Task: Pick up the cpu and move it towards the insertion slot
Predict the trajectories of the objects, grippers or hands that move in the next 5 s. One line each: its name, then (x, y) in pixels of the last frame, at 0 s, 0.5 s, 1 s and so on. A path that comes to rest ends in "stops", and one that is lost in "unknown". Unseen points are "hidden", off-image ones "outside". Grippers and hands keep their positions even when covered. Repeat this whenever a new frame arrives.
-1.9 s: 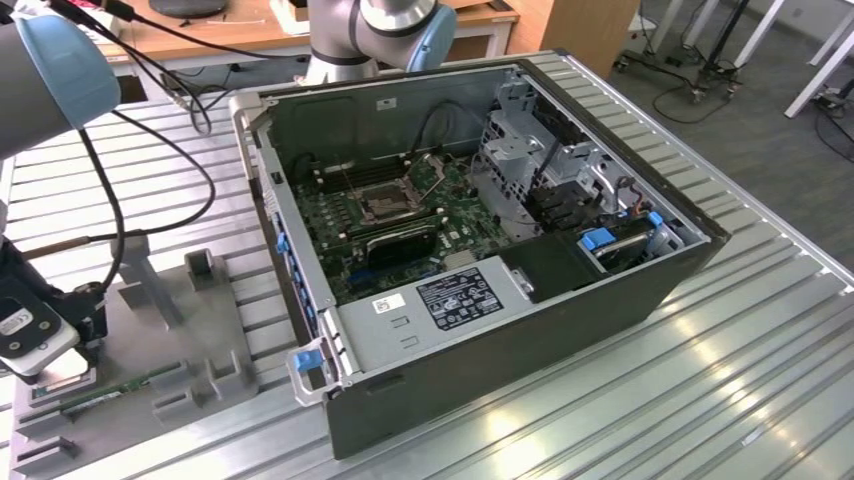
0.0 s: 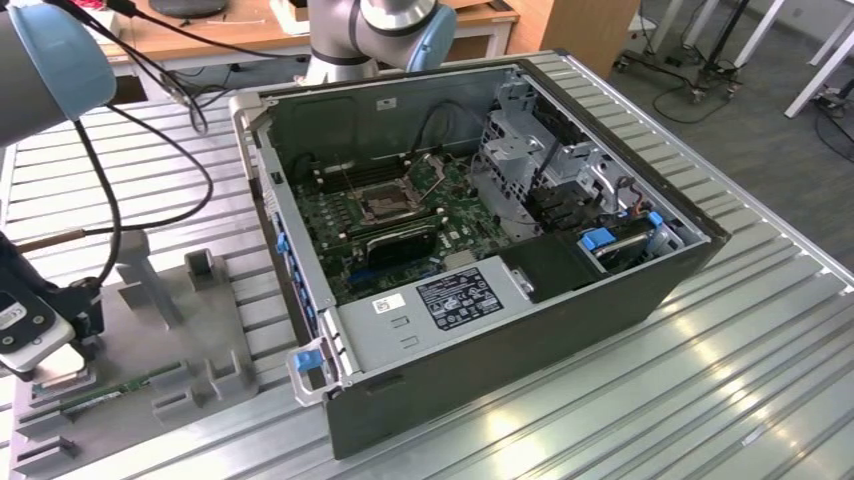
square silver CPU: (57, 360) (55, 358) (53, 356) (51, 354) (49, 352) (48, 351) (47, 350) (46, 349) stops

